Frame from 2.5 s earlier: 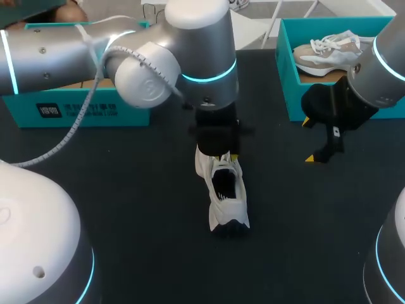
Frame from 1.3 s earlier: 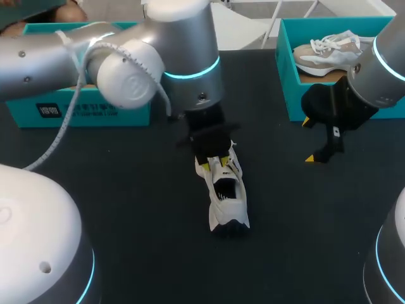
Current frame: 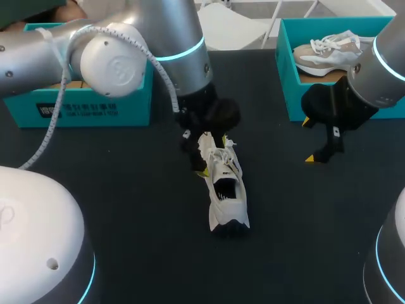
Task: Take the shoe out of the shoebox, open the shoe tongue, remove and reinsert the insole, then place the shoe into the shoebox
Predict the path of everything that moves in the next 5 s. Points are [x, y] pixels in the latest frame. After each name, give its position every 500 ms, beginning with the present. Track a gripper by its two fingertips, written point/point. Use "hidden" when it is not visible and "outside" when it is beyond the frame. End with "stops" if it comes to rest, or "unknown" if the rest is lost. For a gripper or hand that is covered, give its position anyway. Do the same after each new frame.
white sneaker with dark N logo: [222, 182] [222, 182] [222, 182] [223, 182] [227, 181] [226, 163] [216, 113] [207, 98] [168, 88] [107, 72] [63, 60]
robot's left gripper: [220, 151]/[206, 177] [230, 173]/[226, 204] [233, 189]/[233, 220] [232, 208]/[233, 232] [231, 228]/[232, 233] [222, 213]/[221, 218] [206, 162]/[204, 167] [195, 143]/[193, 148] [145, 126]/[141, 130] [77, 107]/[72, 110] [18, 88]/[12, 90]

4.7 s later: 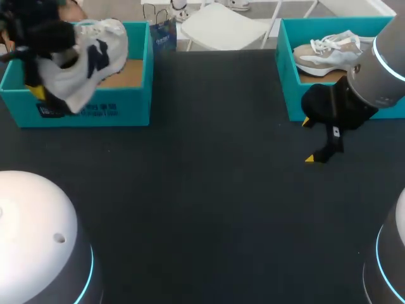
white sneaker with dark N logo: [82, 65] [50, 56] [30, 50] [26, 43] [14, 28] [19, 24] [33, 23] [45, 30] [53, 41] [61, 52] [68, 62]
robot's left gripper: [48, 98]/[43, 100] [1, 83]/outside outside outside outside outside outside outside outside outside [18, 66]/[12, 65]

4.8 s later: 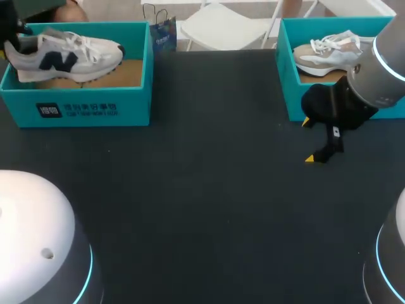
white sneaker with dark N logo: [66, 58] [71, 67] [76, 76] [81, 85] stops
robot's left gripper: [12, 59]/[7, 58] [22, 76]/[17, 75] [30, 85]/[25, 85] [32, 94]/[27, 93] [37, 97]/[24, 96] [45, 82]/[15, 80] [35, 62]/[2, 65] [24, 58]/outside stops
robot's right gripper: [309, 163]/[306, 131] [309, 163]/[306, 131] [309, 163]/[306, 131] [309, 163]/[306, 131] [309, 163]/[306, 131] [309, 163]/[306, 131] [311, 158]/[310, 127] [319, 105]/[333, 83] [311, 94]/[339, 83] [329, 42]/[361, 40] [352, 27]/[382, 34]

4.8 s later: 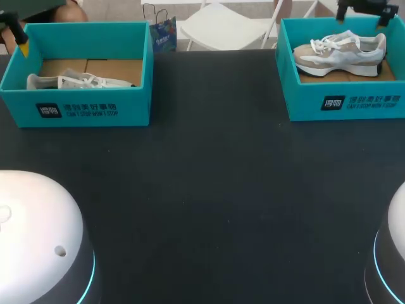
beige and white sneaker: [340, 55] [340, 55] [340, 55] [340, 55] [340, 55] [341, 54] [343, 53] [349, 44] [358, 15] [356, 6] [333, 24]
robot's right gripper: [342, 26]/[373, 30] [357, 35]/[385, 42] [355, 33]/[384, 38] [367, 34]/[398, 35] [371, 41]/[385, 41] [370, 44]/[390, 43] [378, 50]/[385, 49] [394, 36]/[397, 36] outside outside [390, 6]/[393, 6]

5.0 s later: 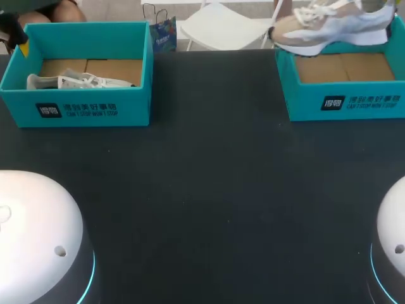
beige and white sneaker: [333, 24] [301, 47] [268, 77] [254, 87] [226, 113] [209, 155] [202, 186] [201, 196] [205, 193] stops
robot's right gripper: [390, 6]/[393, 6] [361, 27]/[364, 26] [320, 69]/[324, 69] [317, 74]/[321, 74] [291, 102]/[295, 102] [275, 143]/[279, 143] [263, 176]/[267, 176] [258, 178]/[261, 178] [259, 174]/[262, 174] [262, 179]/[265, 179] [248, 177]/[268, 179]

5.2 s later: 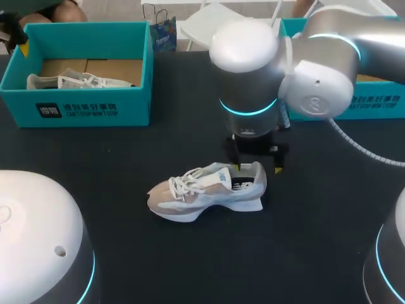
robot's right gripper: [241, 170]/[273, 172] [234, 141]/[271, 148] [237, 135]/[275, 127] [241, 141]/[270, 118] [231, 145]/[246, 115] [252, 143]/[248, 112] [254, 141]/[251, 110] [285, 144]/[280, 114] [293, 162]/[288, 131] [289, 173]/[284, 143] [289, 177]/[284, 148]

